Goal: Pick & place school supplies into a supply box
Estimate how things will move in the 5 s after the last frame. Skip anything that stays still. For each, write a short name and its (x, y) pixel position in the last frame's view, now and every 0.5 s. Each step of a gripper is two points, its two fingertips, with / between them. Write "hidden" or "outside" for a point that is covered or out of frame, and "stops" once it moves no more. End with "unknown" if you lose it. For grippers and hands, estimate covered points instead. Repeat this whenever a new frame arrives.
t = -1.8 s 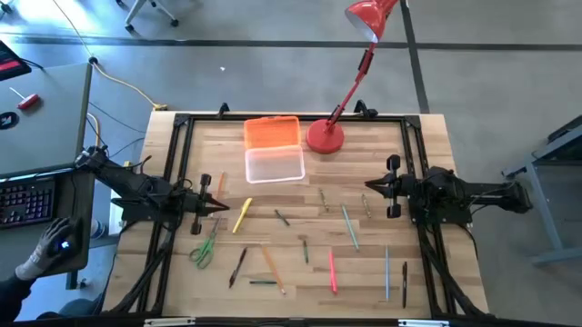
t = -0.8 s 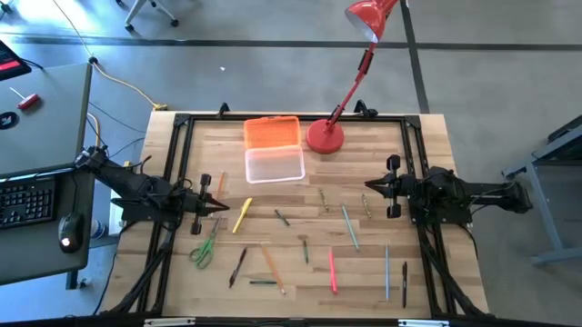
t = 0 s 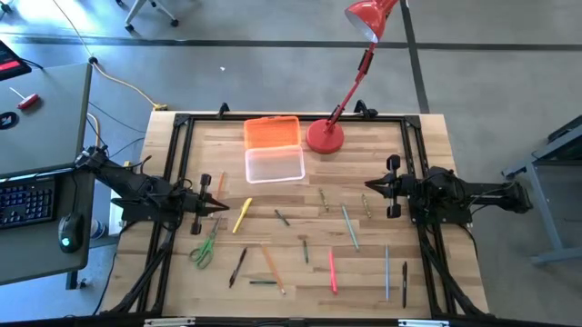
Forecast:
robot's left gripper: (229, 209)/(229, 212) (227, 208)/(227, 210) (226, 208)/(225, 210) (233, 210)/(232, 212) (243, 184)/(244, 186) (243, 181)/(244, 182) (247, 192)/(249, 196) (246, 182)/(249, 187) (251, 200)/(254, 203) (249, 198)/(253, 203) (246, 201)/(250, 205)
robot's right gripper: (365, 184)/(365, 184) (365, 184)/(365, 184) (365, 180)/(365, 180) (369, 173)/(369, 173) (362, 169)/(362, 169) (355, 172)/(357, 165) stops

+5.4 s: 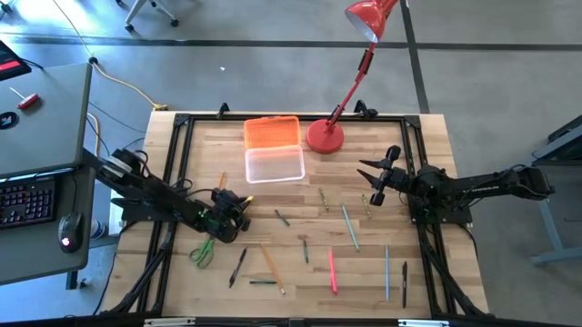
yellow highlighter: (243, 214) (244, 214) hidden hidden hidden hidden hidden (273, 169) stops
teal pen: (350, 227) (350, 227) (350, 227) (350, 227) (350, 227) (350, 227) (350, 227) (350, 227) hidden hidden (325, 185)
robot's left gripper: (245, 199)/(249, 203) (248, 200)/(251, 204) (248, 198)/(250, 200) (277, 198)/(278, 201) (292, 158)/(293, 161) (285, 156)/(287, 162) (292, 147)/(295, 153) stops
robot's right gripper: (356, 169)/(359, 163) (356, 169)/(359, 163) (356, 169)/(358, 163) (356, 169)/(358, 163) (355, 172)/(357, 165) (351, 172)/(353, 166) (340, 195)/(342, 189) (339, 208)/(342, 203) (340, 205)/(343, 201) (340, 199)/(341, 199) (328, 191)/(328, 191)

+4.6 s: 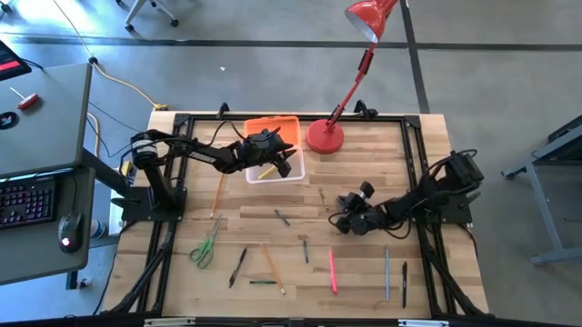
teal pen: hidden (325, 185) hidden hidden hidden hidden (276, 168) stops
robot's left gripper: (293, 146)/(296, 151) (295, 148)/(298, 152) (277, 115)/(280, 121) (263, 122)/(266, 128) (263, 122)/(266, 127) (261, 121)/(264, 126) (236, 151)/(239, 155) (219, 171)/(224, 173) (214, 183)/(220, 185) (216, 184)/(222, 185) (220, 186)/(226, 187)
robot's right gripper: (338, 199)/(338, 198) (324, 185)/(324, 185) (295, 166)/(295, 166) (251, 168)/(251, 167) (249, 161)/(249, 160) (246, 161)/(246, 157) (269, 174)/(267, 170) (299, 152)/(298, 147) (317, 146)/(316, 141) stops

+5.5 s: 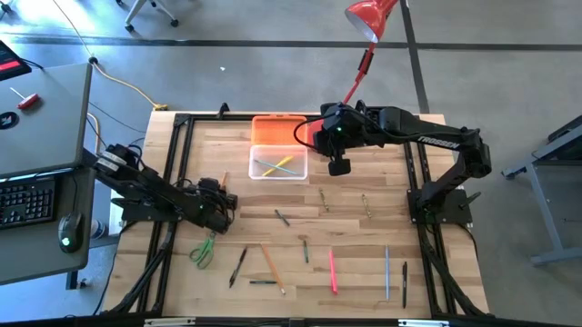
orange pencil: (219, 194) (220, 194) hidden hidden (262, 158) (277, 159) stops
robot's left gripper: (220, 185)/(226, 186) (218, 178)/(223, 180) (225, 180)/(226, 181) (246, 169)/(247, 170) (276, 152)/(277, 153) (295, 150)/(297, 154) (294, 142)/(297, 149) (278, 141)/(280, 145) (266, 194)/(269, 199) (260, 208)/(263, 211) (261, 204)/(264, 208)
robot's right gripper: (316, 145)/(316, 140) (316, 146)/(316, 140) (316, 145)/(315, 140) (314, 145)/(314, 139) (327, 152)/(326, 147) (326, 162)/(326, 157) (326, 164)/(325, 159) (328, 204)/(327, 199) (344, 214)/(345, 209) (356, 223)/(357, 219) (386, 272)/(382, 269)

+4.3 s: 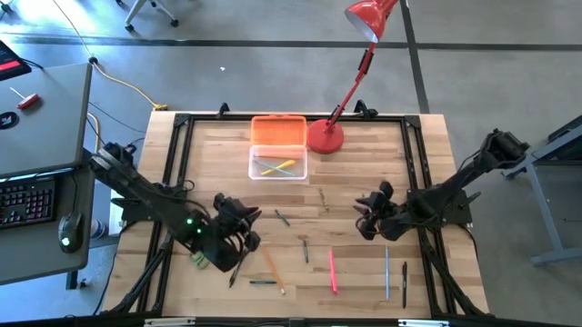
light blue pen: (387, 273) (387, 273) (387, 273) (387, 273) (387, 273) (385, 275) (377, 277) (365, 280) (358, 267) (326, 227) (295, 187)
black pen: (405, 284) (405, 284) (405, 284) (405, 284) (405, 284) (405, 284) (400, 287) (392, 291) (399, 284) stops
robot's right gripper: (353, 207)/(355, 203) (383, 271)/(379, 267) (390, 275)/(385, 272) (390, 271)/(386, 269) (392, 273)/(387, 271) (384, 277)/(381, 276) (371, 281)/(371, 281) (360, 282)/(359, 282) (350, 276)/(350, 276) (313, 218)/(313, 217) (275, 163)/(275, 163)

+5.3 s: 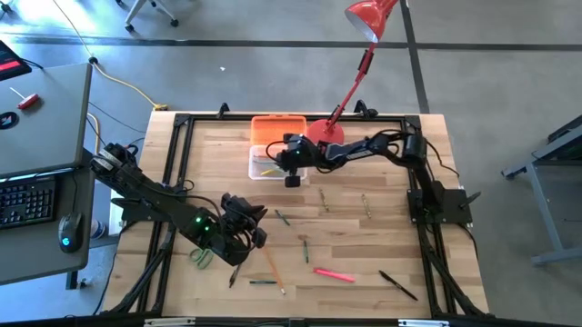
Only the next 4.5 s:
robot's left gripper: (264, 206)/(268, 210) (266, 214)/(269, 218) (268, 260)/(271, 263) (279, 264)/(279, 269) (276, 259)/(273, 264) (277, 258)/(274, 263) (266, 265)/(261, 268) (265, 269)/(259, 271) (274, 264)/(269, 266) (279, 259)/(275, 262)
robot's right gripper: (275, 163)/(275, 161) (273, 158)/(273, 154) (288, 165)/(288, 161) (314, 168)/(313, 163) (317, 174)/(315, 168) (317, 170)/(316, 164) (332, 194)/(331, 189) (326, 195)/(325, 190) stops

